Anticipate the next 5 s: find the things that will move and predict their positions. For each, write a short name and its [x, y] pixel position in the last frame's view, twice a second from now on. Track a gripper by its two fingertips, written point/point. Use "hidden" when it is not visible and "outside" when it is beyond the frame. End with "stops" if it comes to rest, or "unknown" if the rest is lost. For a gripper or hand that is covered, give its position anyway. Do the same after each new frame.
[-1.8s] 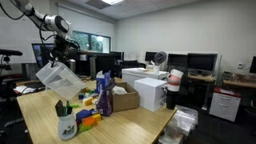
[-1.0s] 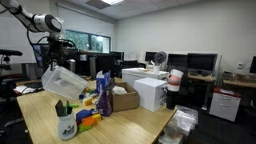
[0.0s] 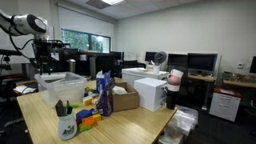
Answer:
gripper: [50, 75]/[42, 75] [52, 73]/[38, 74] [54, 75]/[42, 76] [53, 80]/[47, 80] [51, 81]/[51, 81] [56, 82]/[56, 82] [64, 80]/[62, 78] [71, 77]/[69, 76] [74, 79]/[74, 78] [67, 84]/[67, 84] [54, 83]/[54, 83]

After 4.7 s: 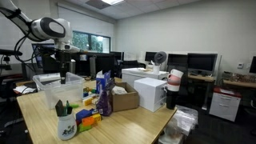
clear plastic bin: [60, 89] [60, 89] [60, 89] [61, 89] [61, 89] [62, 88] [62, 88] [62, 87] [63, 86] [64, 85] [67, 85]
gripper: [63, 84]/[63, 84] [49, 82]/[49, 82] [39, 82]/[39, 82] [36, 84]/[36, 84] [36, 85]/[36, 85] [37, 82]/[37, 82] [37, 81]/[37, 81] [39, 82]/[38, 82] [41, 80]/[41, 80] [44, 78]/[44, 78] [50, 75]/[50, 75]

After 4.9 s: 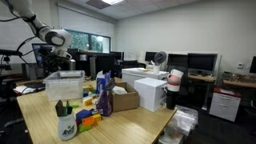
clear plastic bin: [65, 85] [72, 84] [72, 84] [72, 84] [71, 84] [69, 84] [66, 85] [64, 85] stops
teal toy block: [85, 95] [91, 94] stops
gripper: [48, 76]/[48, 76] [60, 74]/[60, 74] [61, 72]/[61, 72] [66, 75]/[66, 75] [62, 82]/[61, 82] [50, 81]/[50, 81] [43, 79]/[43, 78] [41, 79]/[41, 79] [43, 80]/[43, 80] [45, 80]/[44, 79] [45, 79]/[45, 79]

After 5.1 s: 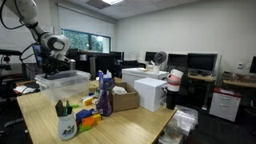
gripper: [46, 79]/[45, 79] [46, 78]/[46, 78] [48, 77]/[48, 77] [54, 70]/[54, 70] [57, 69]/[57, 69] [60, 75]/[60, 75] [59, 79]/[59, 79] [55, 80]/[55, 80] [53, 80]/[53, 80] [52, 79]/[52, 79] [48, 79]/[45, 79]

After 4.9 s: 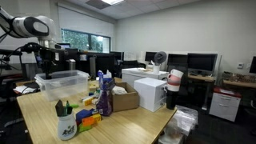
gripper: [50, 80]/[48, 79] [44, 76]/[39, 76] [43, 71]/[34, 71] [45, 69]/[34, 68] stops

